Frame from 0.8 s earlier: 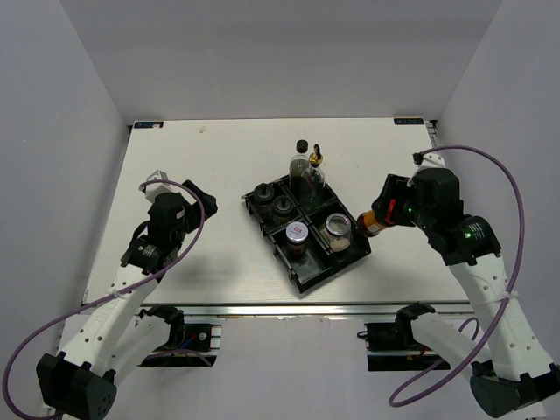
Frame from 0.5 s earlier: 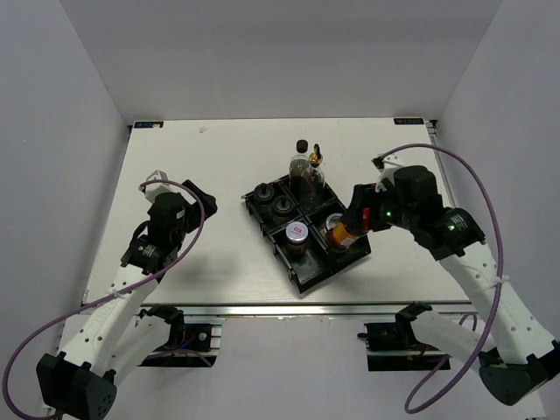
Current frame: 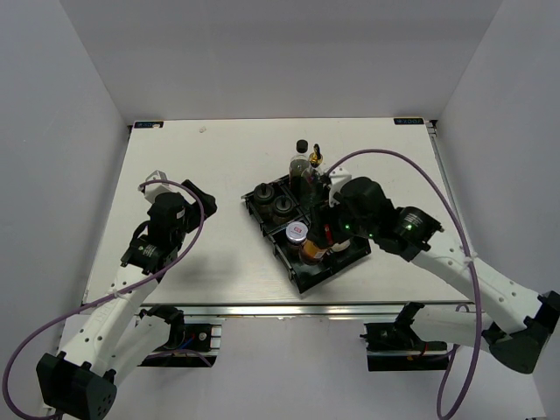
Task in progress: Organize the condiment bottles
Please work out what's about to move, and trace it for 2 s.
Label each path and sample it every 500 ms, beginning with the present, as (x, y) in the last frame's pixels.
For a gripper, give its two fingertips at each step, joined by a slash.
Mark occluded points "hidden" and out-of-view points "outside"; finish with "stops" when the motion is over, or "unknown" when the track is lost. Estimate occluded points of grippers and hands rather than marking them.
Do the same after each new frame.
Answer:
red-lidded sauce jar: (318, 244) (314, 250) stops
robot's left gripper: (189, 213)/(212, 198) (188, 215)/(211, 199) (188, 216)/(210, 200) (184, 216)/(207, 199) (175, 212)/(199, 195)
robot's right gripper: (307, 235)/(327, 224) (301, 242)/(321, 230) (300, 251)/(320, 237) (309, 220)/(338, 209) (380, 215)/(412, 223)

